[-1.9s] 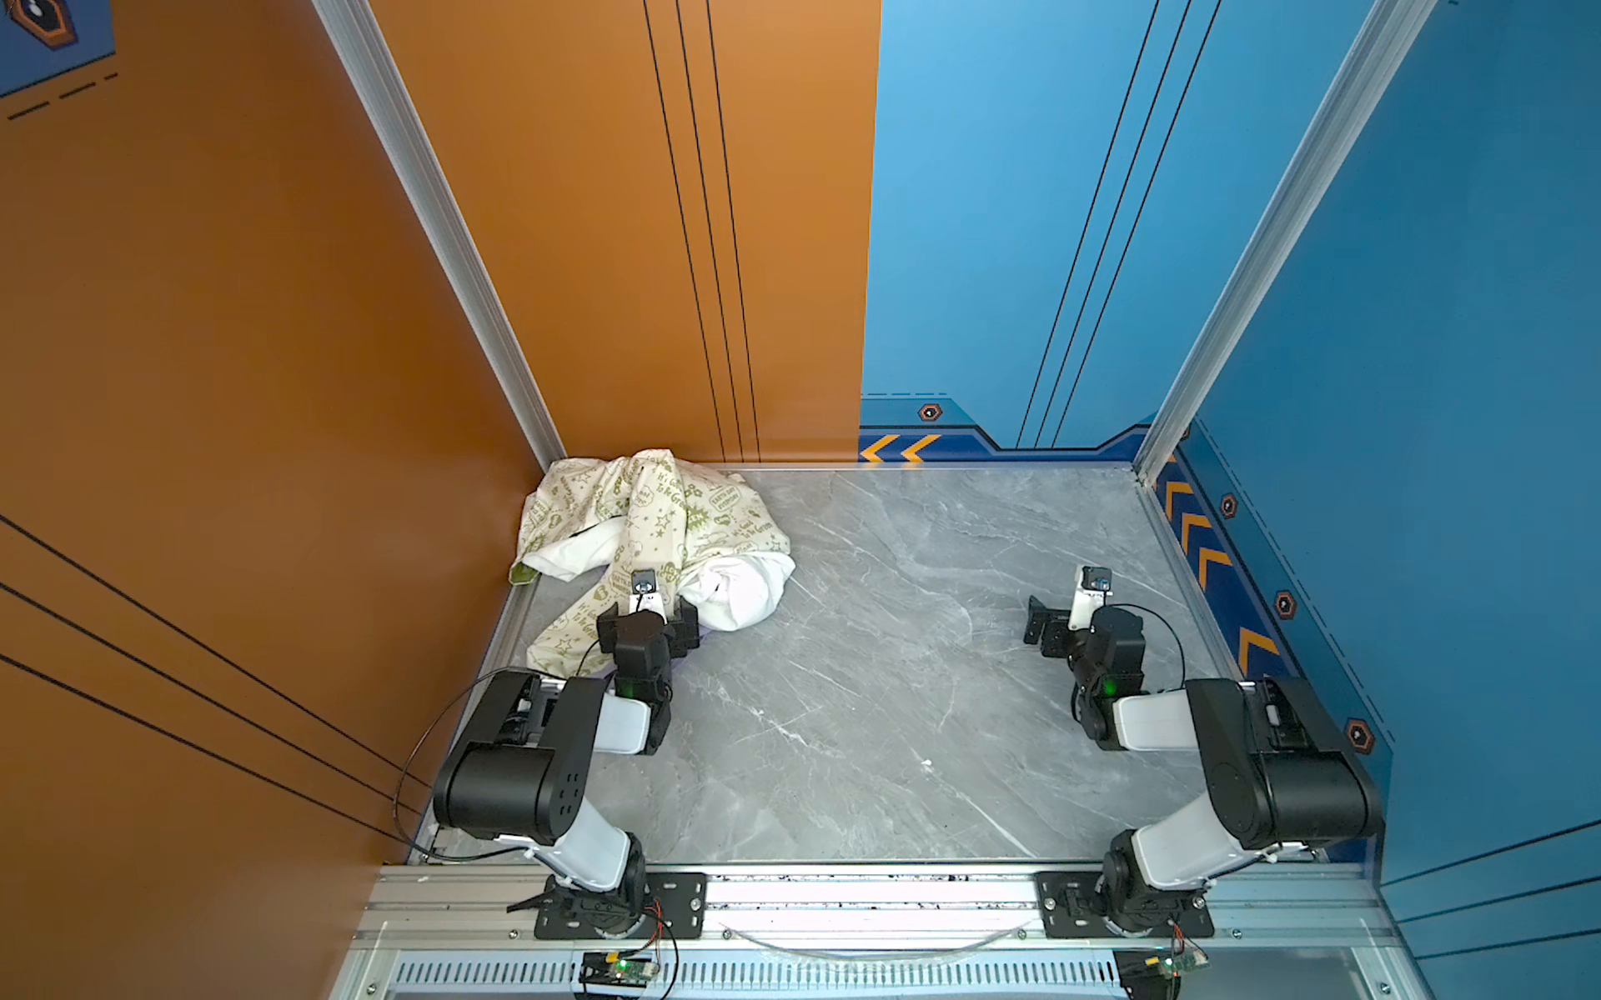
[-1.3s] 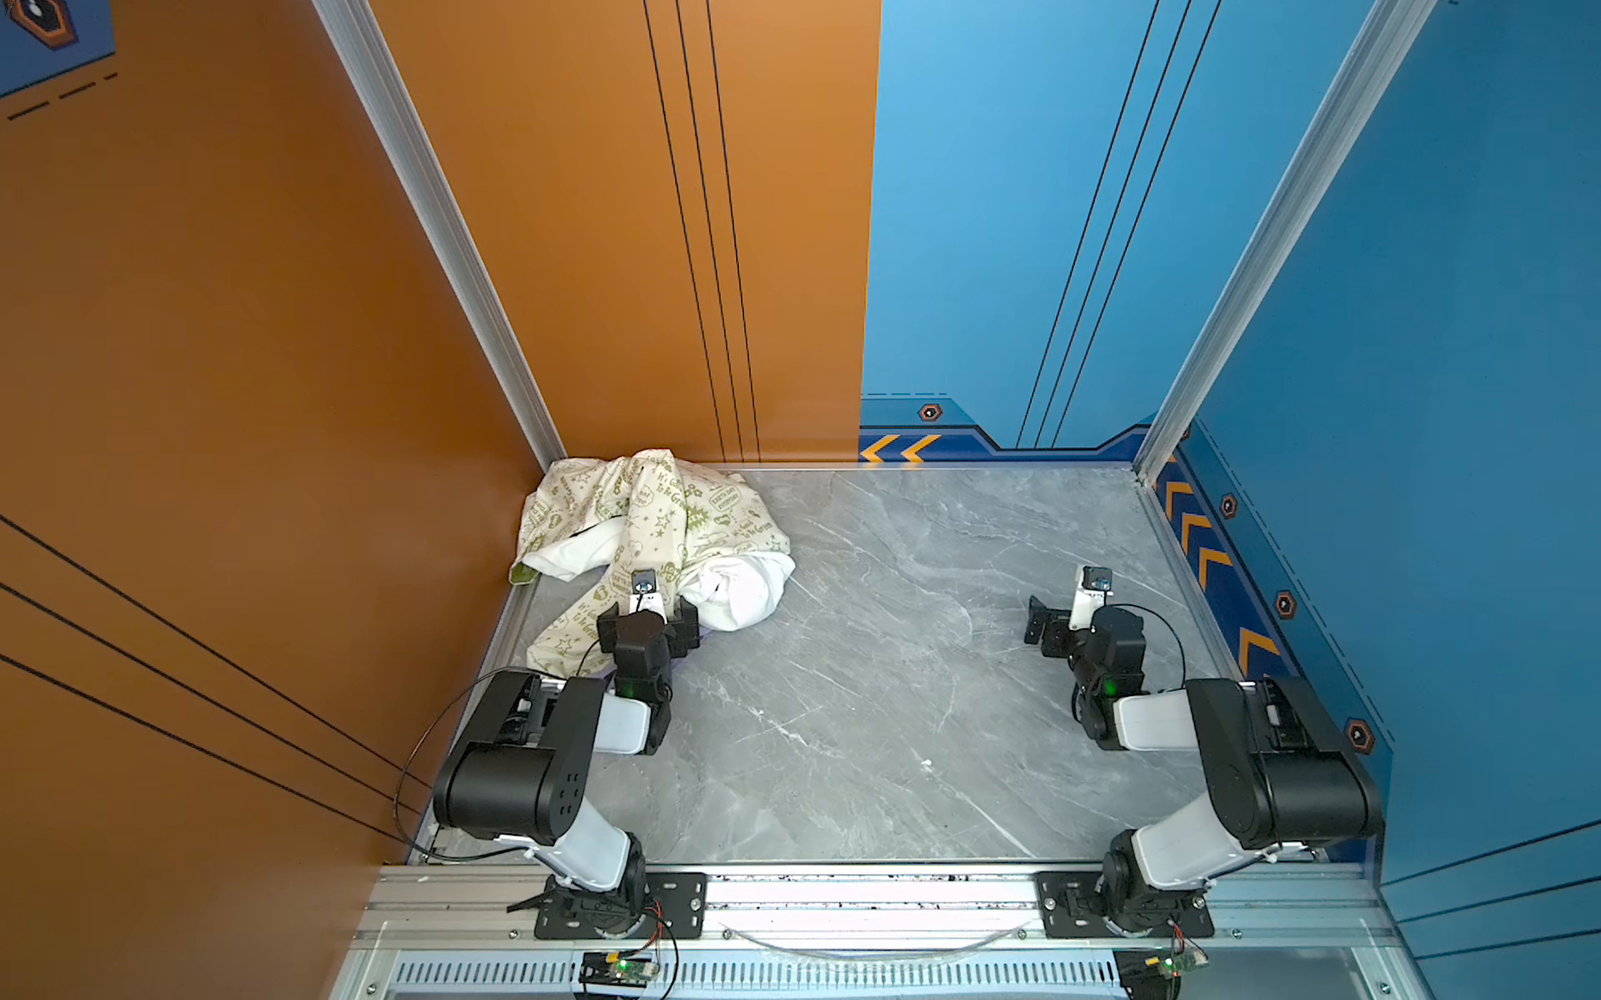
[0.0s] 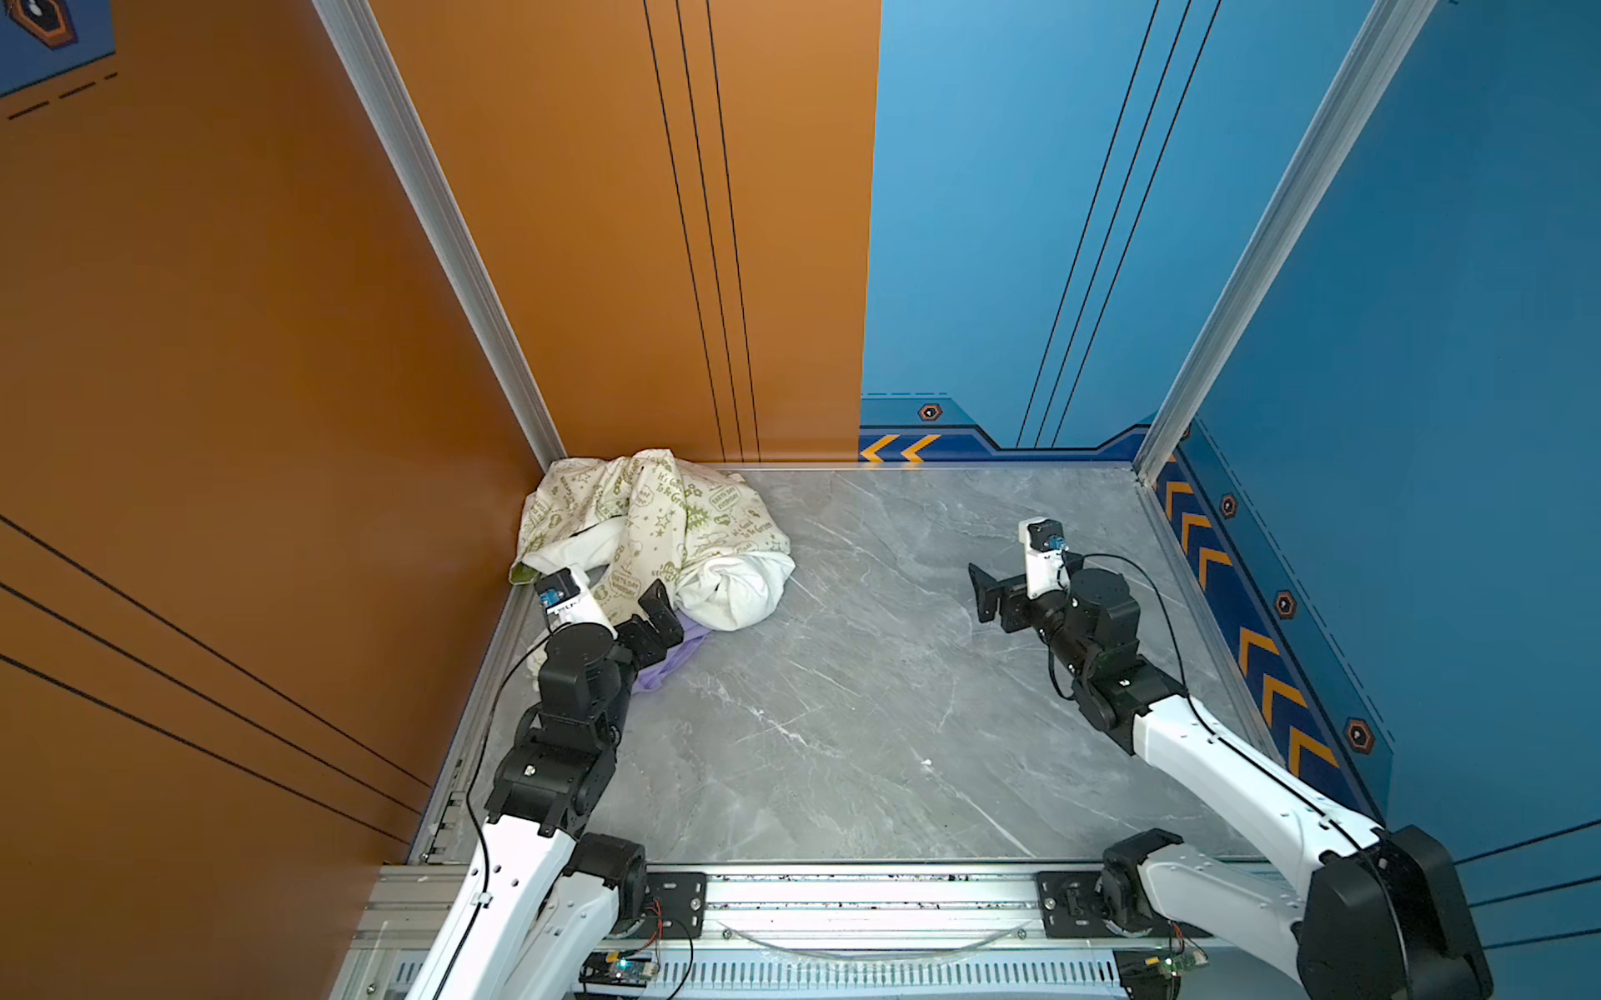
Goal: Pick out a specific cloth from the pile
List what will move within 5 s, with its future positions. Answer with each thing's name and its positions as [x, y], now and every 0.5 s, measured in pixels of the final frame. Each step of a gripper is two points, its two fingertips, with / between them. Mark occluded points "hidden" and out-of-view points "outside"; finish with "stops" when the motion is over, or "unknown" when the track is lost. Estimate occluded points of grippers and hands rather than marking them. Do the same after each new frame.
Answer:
purple cloth: [670, 627] [670, 627] [670, 627] [670, 627] [670, 627] [670, 627] [669, 606] [685, 579] [715, 553] [761, 629] [782, 690]
white cloth: [693, 572] [693, 572] [693, 572] [693, 572] [693, 572] [693, 572] [691, 562] [707, 550] [735, 537] [712, 565] [711, 580]
robot's left gripper: [597, 612]/[661, 585] [628, 698]/[665, 645] [625, 714]/[644, 664] [629, 724]/[644, 679] [634, 699]/[640, 683] [633, 653]/[633, 652] [627, 590]/[628, 588] [631, 532]/[632, 531] [656, 450]/[657, 449] [795, 566]/[799, 567] [729, 591]/[797, 628]
robot's right gripper: [971, 568]/[1034, 550] [903, 606]/[956, 567] [886, 617]/[936, 574] [887, 618]/[936, 575] [889, 619]/[939, 574] [889, 619]/[938, 574] [891, 626]/[940, 581] [893, 625]/[941, 580] [893, 625]/[941, 580] [905, 608]/[959, 570] [885, 619]/[933, 588]

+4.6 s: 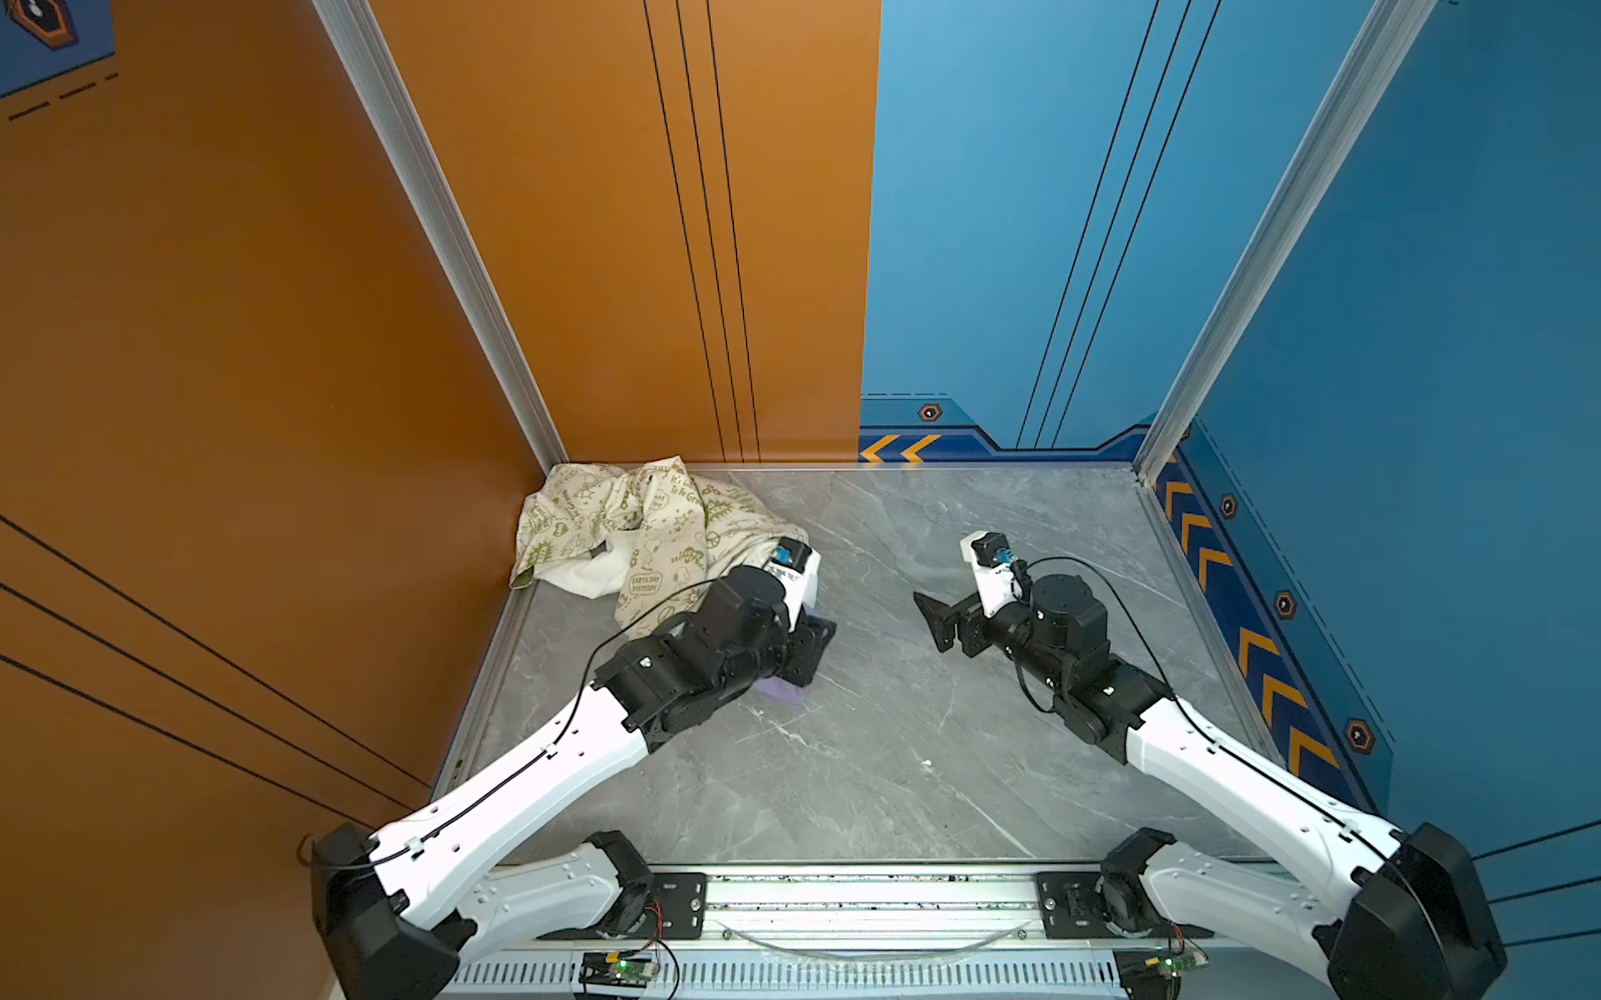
purple cloth: [771, 650] [785, 700] [769, 696] [757, 693] [754, 689] [758, 669] [767, 637] [777, 607] [782, 586] [788, 570] [853, 605]
cream floral cloth: [650, 532] [650, 535] [650, 537] [650, 539] [650, 540] [652, 542] [654, 546] [662, 547] [668, 549] [675, 557] [683, 575]
robot's left gripper: [806, 615]/[832, 626] [694, 581]/[768, 611] [583, 629]/[660, 630] [582, 664]/[657, 660] stops
robot's right gripper: [915, 596]/[971, 564] [868, 631]/[913, 597] [770, 709]/[799, 652] [770, 742]/[792, 689] [774, 715]/[781, 701] [774, 685]/[776, 682] [764, 622]/[767, 619] [764, 581]/[768, 578] [771, 546]/[775, 544] [807, 488]/[810, 486] [883, 436]/[887, 433]

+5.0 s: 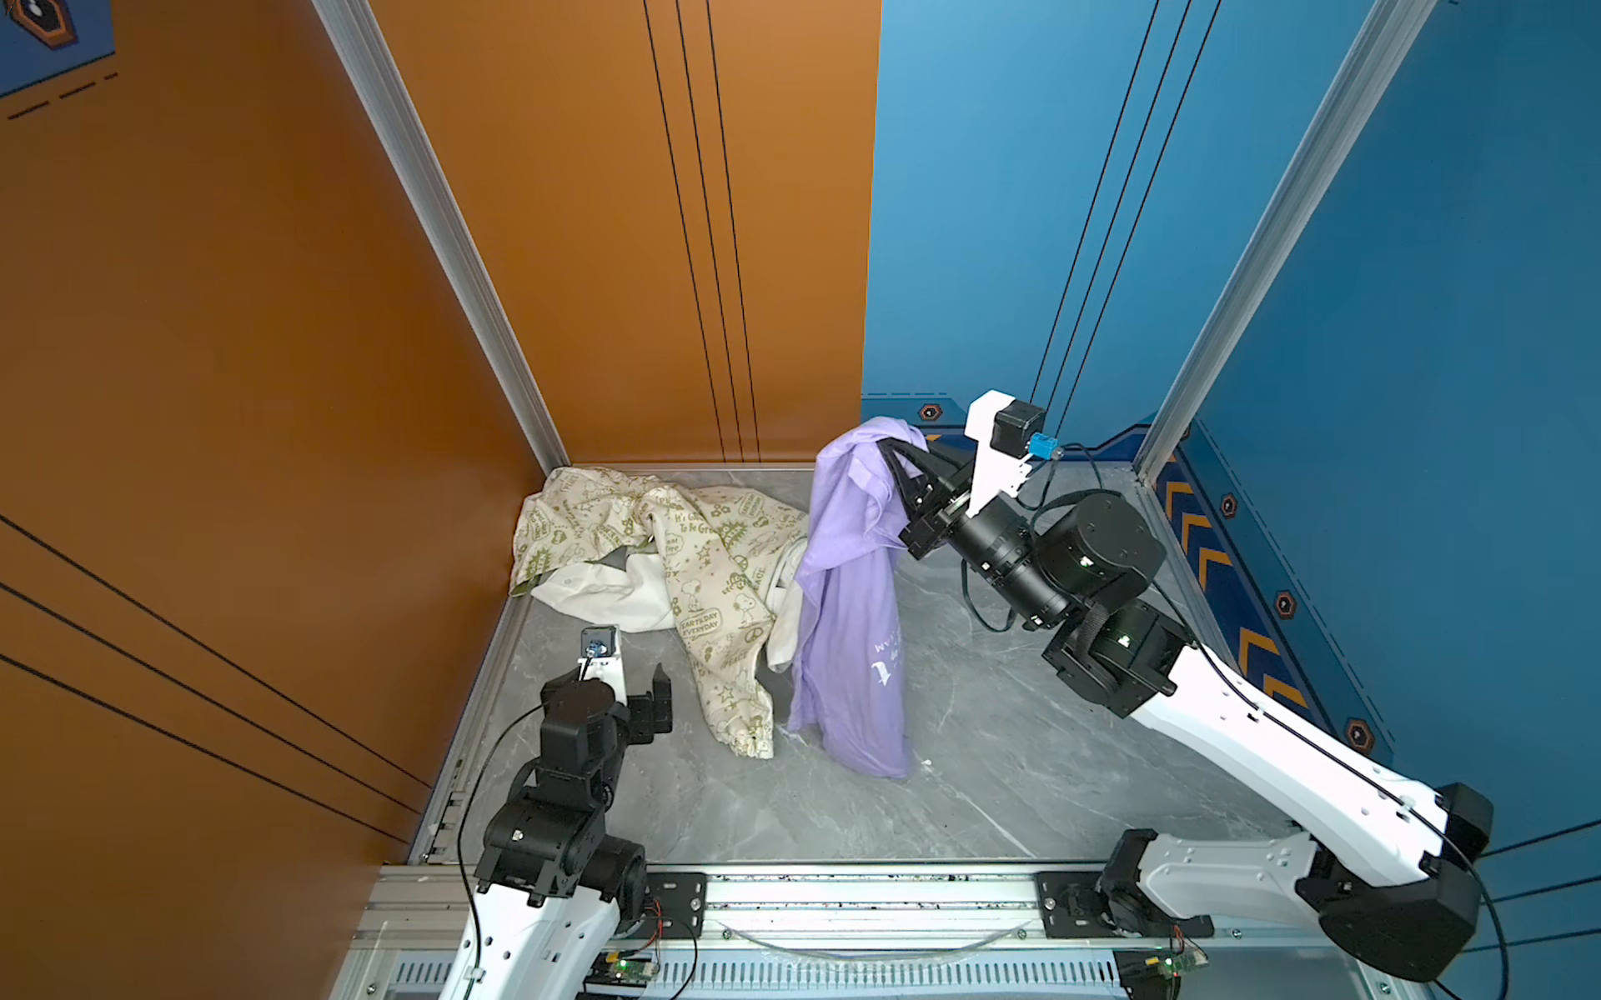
purple cloth: [853, 605] [951, 557] [987, 554] [1004, 569] [1010, 606] [988, 630] [988, 630] [988, 632] [992, 600] [1006, 504] [1018, 519]
white cloth: [723, 595] [753, 600] [761, 605] stops
robot's left gripper: [584, 671]/[659, 669] [584, 671]/[659, 669] [585, 671]/[660, 669] [584, 671]/[659, 669] [584, 671]/[659, 669] [584, 671]/[659, 669] [584, 671]/[660, 669] [611, 661]/[684, 669] [650, 656]/[717, 680] stops
robot's right gripper: [883, 436]/[887, 433] [1004, 399]/[1009, 399] [1056, 391]/[1061, 391] [1079, 399]/[1083, 399] [1077, 443]/[1134, 455] [957, 541]/[1012, 527] [937, 601]/[980, 588] [946, 623]/[956, 621] [964, 596]/[966, 596] [1039, 397]/[1041, 397] [1057, 520]/[1077, 523]

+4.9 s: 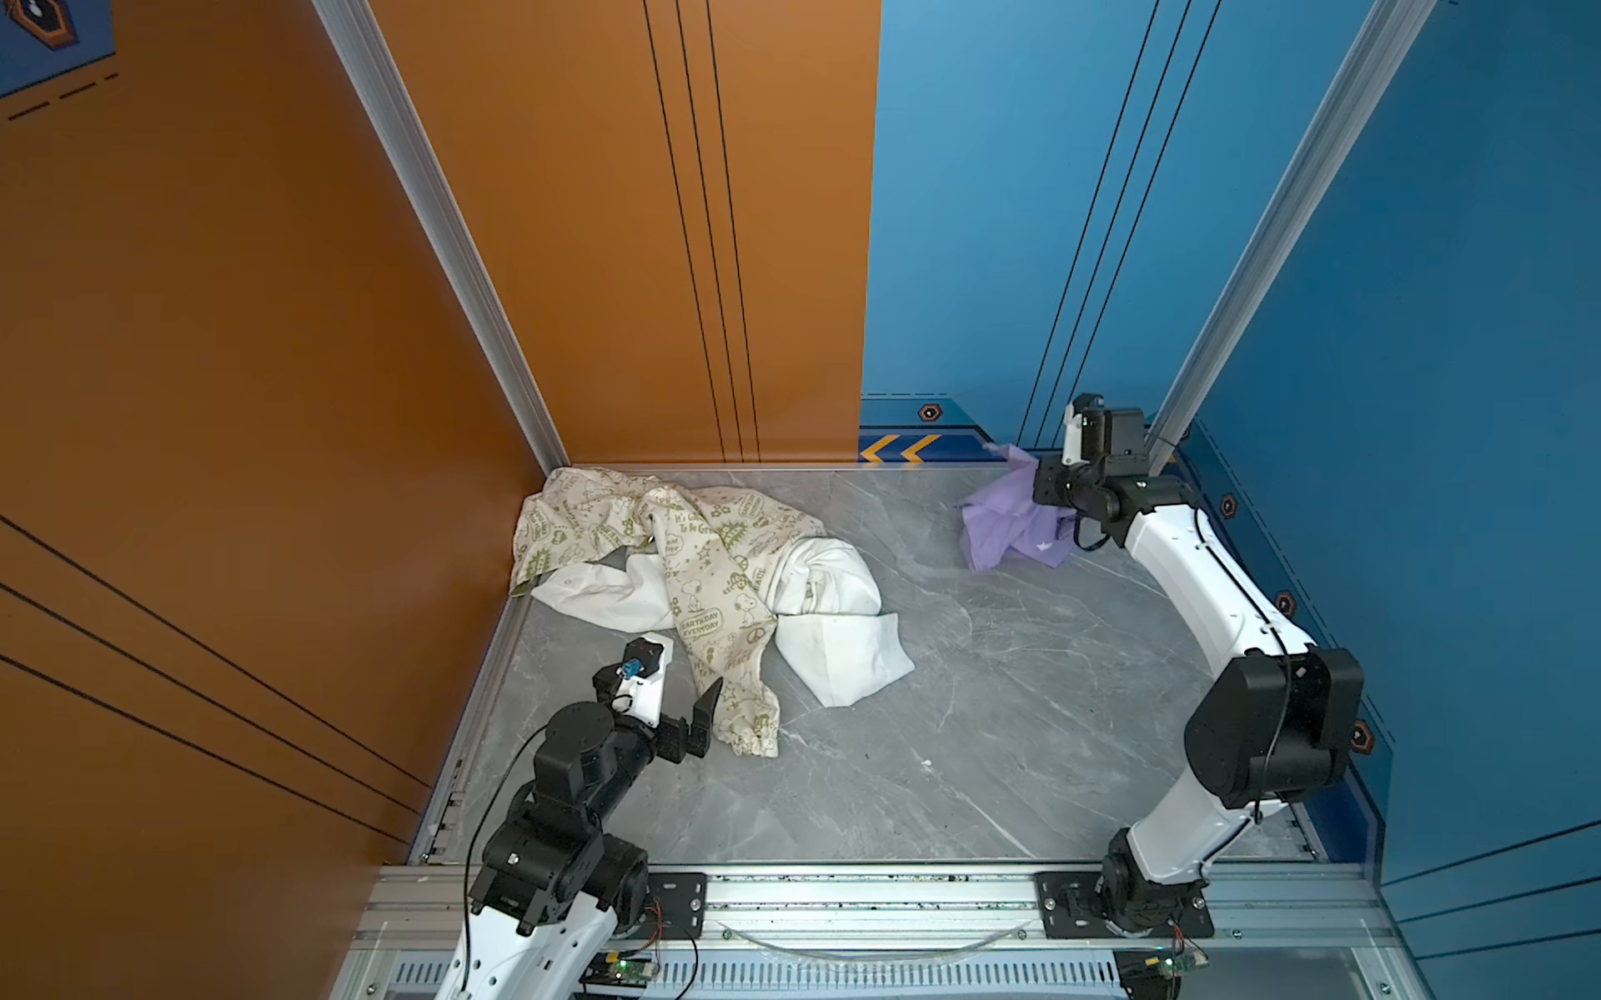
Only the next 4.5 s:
purple cloth: [1018, 512] [1016, 546] [1016, 552] stops
robot's left gripper: [654, 656]/[720, 682] [654, 656]/[720, 682] [656, 657]/[722, 683] [656, 657]/[722, 683] [653, 657]/[720, 682] [628, 636]/[698, 643] [599, 623]/[666, 613] [599, 627]/[663, 614] [617, 614]/[679, 608] [620, 605]/[681, 600]
robot's right gripper: [1046, 473]/[1055, 474] [1081, 506]/[1128, 526] [990, 525]/[1046, 537] [1011, 592]/[1064, 612] [1025, 568]/[1076, 595] [1057, 553]/[1118, 573] [1038, 611]/[1100, 617] [1025, 607]/[1085, 608] stops

